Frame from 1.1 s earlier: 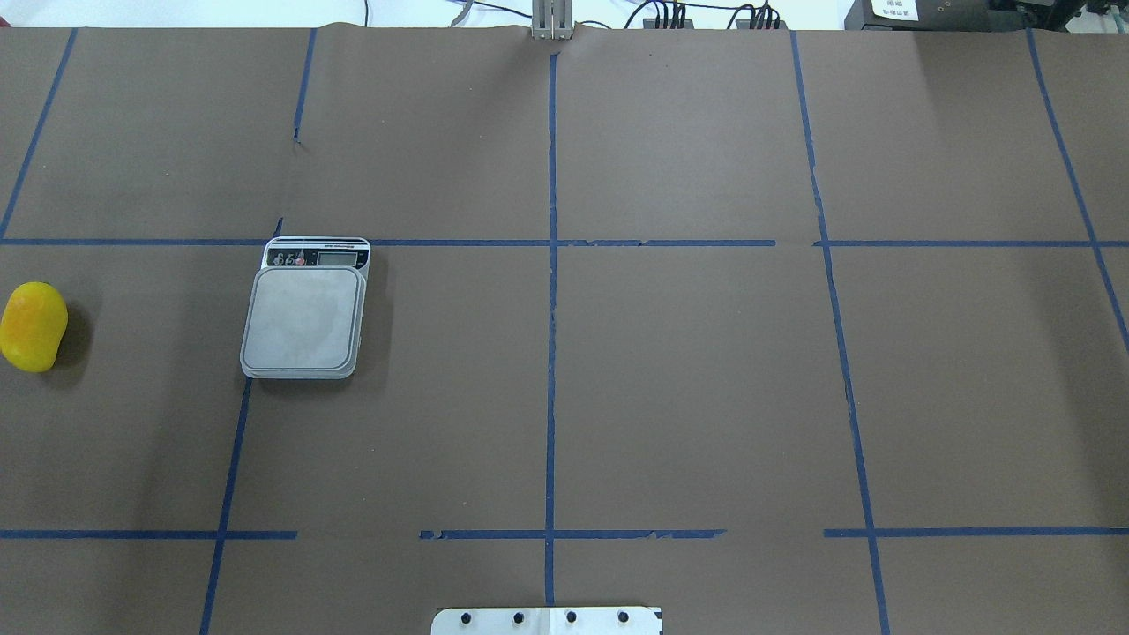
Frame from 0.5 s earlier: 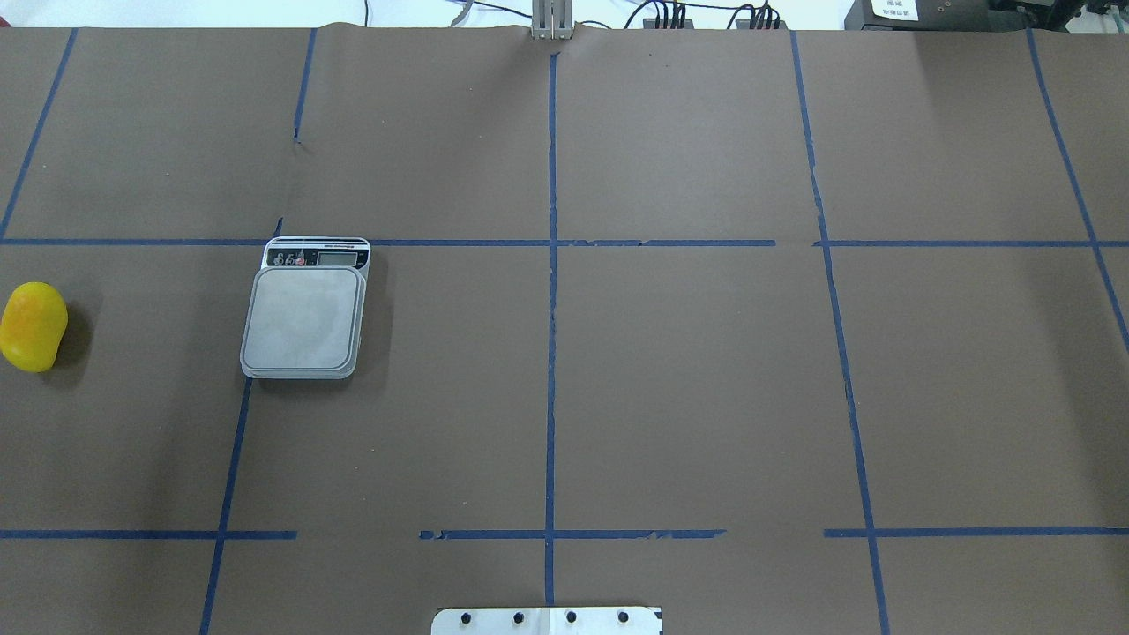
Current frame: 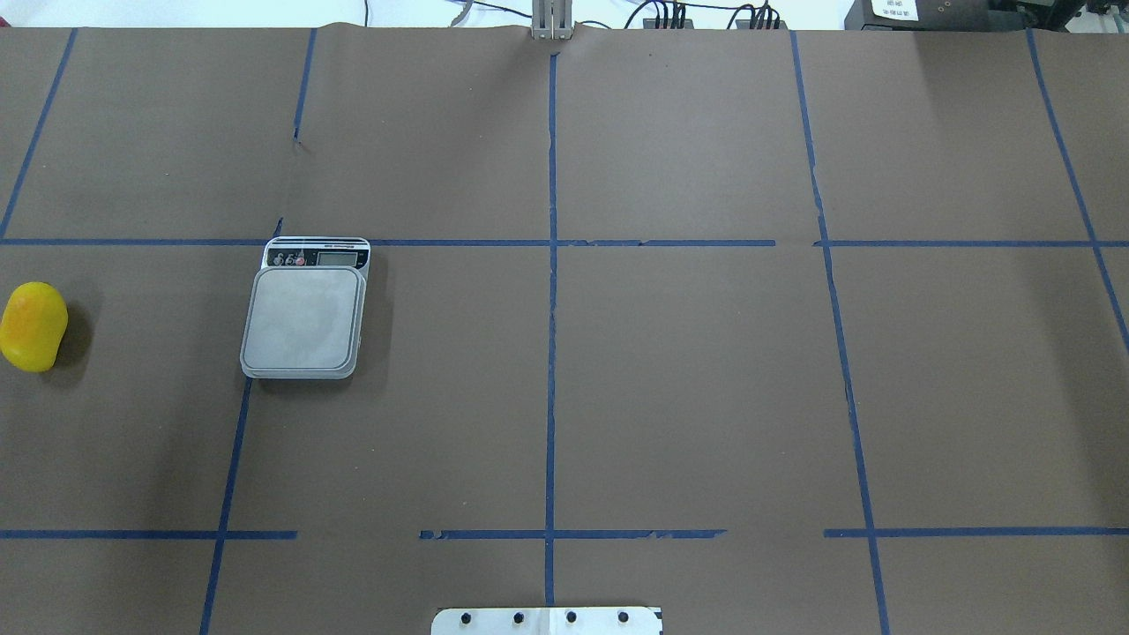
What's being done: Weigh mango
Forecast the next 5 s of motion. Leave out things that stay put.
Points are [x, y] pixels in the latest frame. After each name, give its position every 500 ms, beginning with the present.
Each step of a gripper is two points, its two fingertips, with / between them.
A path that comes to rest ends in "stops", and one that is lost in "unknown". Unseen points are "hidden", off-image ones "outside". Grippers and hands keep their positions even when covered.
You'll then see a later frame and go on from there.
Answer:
yellow mango: [34, 326] [34, 326] [34, 326] [35, 326] [41, 325] [96, 296] [205, 256] [256, 282] [271, 284] stops
robot's left gripper: outside outside outside/[51, 304] [24, 319]/[82, 322] [49, 320]/[86, 321] [80, 268]/[121, 266] [197, 255]/[239, 248] [259, 288]/[297, 281] [239, 277]/[298, 266] [87, 202]/[156, 203] outside

